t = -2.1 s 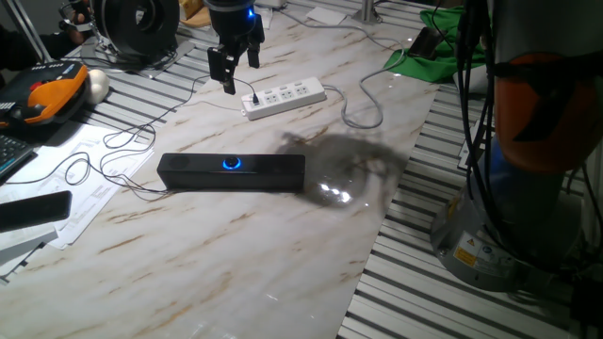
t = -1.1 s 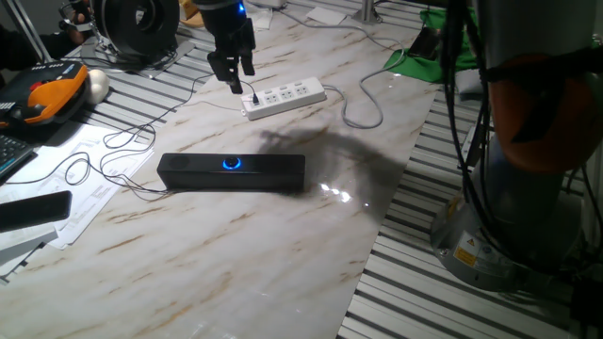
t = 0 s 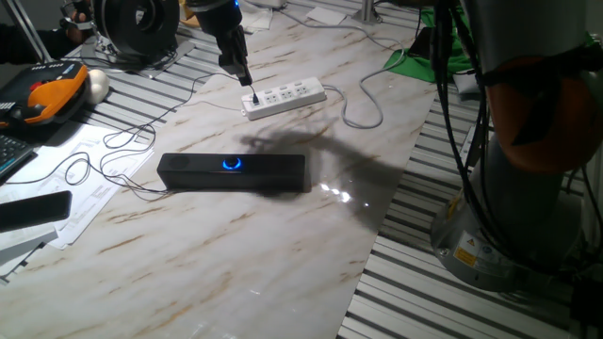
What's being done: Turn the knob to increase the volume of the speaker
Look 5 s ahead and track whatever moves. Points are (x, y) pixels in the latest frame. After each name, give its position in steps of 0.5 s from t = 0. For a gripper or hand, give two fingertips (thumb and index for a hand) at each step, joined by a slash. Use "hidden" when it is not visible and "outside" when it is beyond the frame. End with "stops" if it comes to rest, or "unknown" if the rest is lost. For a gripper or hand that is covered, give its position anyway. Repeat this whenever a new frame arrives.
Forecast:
human hand on the left: (81, 16)/(81, 37) (82, 15)/(81, 36) (82, 14)/(81, 34) (74, 9)/(80, 20) (73, 1)/(78, 5) outside outside outside (66, 1)/(72, 8) (64, 4)/(73, 11) (65, 3)/(73, 15)
gripper: (248, 81)/(248, 81) (248, 81)/(248, 81) (248, 80)/(248, 80) (248, 81)/(248, 81) (248, 81)/(248, 81) (248, 81)/(248, 81) (234, 95)/(237, 87) (222, 117)/(226, 102) (225, 136)/(228, 122) (226, 149)/(230, 135) (226, 156)/(230, 142)

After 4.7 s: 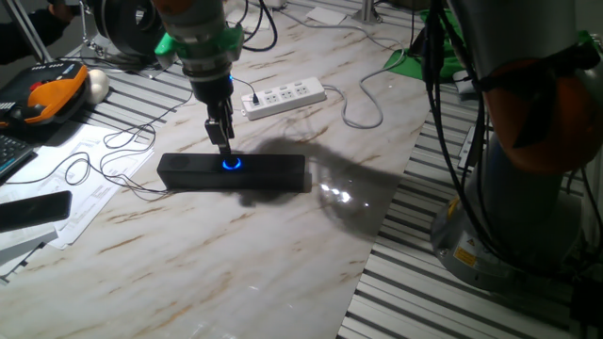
human hand on the left: (62, 5)/(74, 13) (66, 2)/(73, 17) (69, 1)/(73, 18) (73, 2)/(74, 18) stops
gripper: (227, 151)/(230, 138) (227, 157)/(230, 144) (228, 164)/(231, 150) (230, 165)/(233, 151) stops

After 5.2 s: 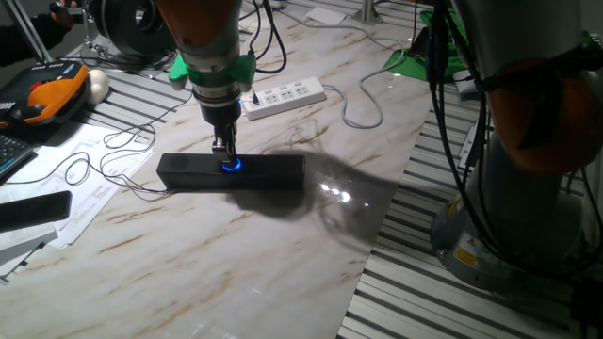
human hand on the right: outside (431, 35)/(417, 27) (437, 28)/(419, 22) (443, 20)/(421, 17) (449, 13)/(422, 11) (451, 12)/(421, 9) stops

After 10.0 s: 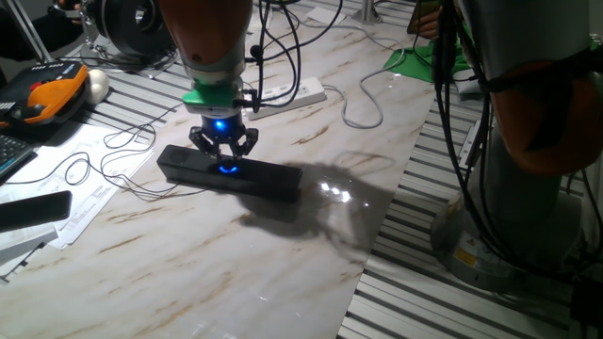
human hand on the left: (77, 7)/(81, 22) (77, 7)/(81, 22) (76, 7)/(81, 23) (76, 8)/(81, 24) (76, 8)/(81, 24) (76, 8)/(81, 24) (75, 8)/(80, 24) (75, 8)/(80, 24) (75, 8)/(80, 24) (74, 6)/(78, 20) (68, 2)/(73, 13)
gripper: (220, 165)/(232, 166) (220, 164)/(232, 166) (220, 166)/(232, 168) (221, 167)/(233, 170) (221, 167)/(232, 170) (221, 167)/(232, 171) (221, 166)/(232, 171) (221, 166)/(231, 171) (220, 165)/(231, 171) (219, 162)/(232, 168) (210, 151)/(231, 158)

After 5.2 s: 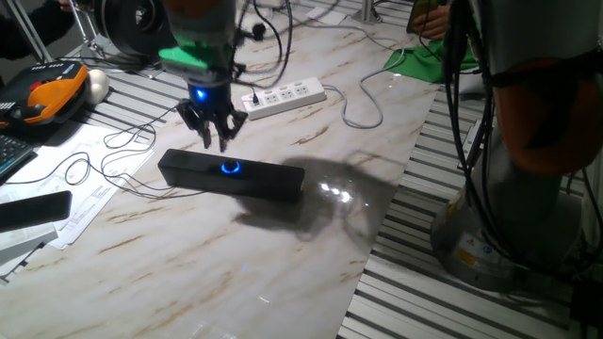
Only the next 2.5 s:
gripper: (205, 144)/(219, 148) (203, 133)/(204, 133) (197, 127)/(197, 127) (199, 125)/(199, 125) (215, 125)/(215, 125) (219, 126)/(219, 126)

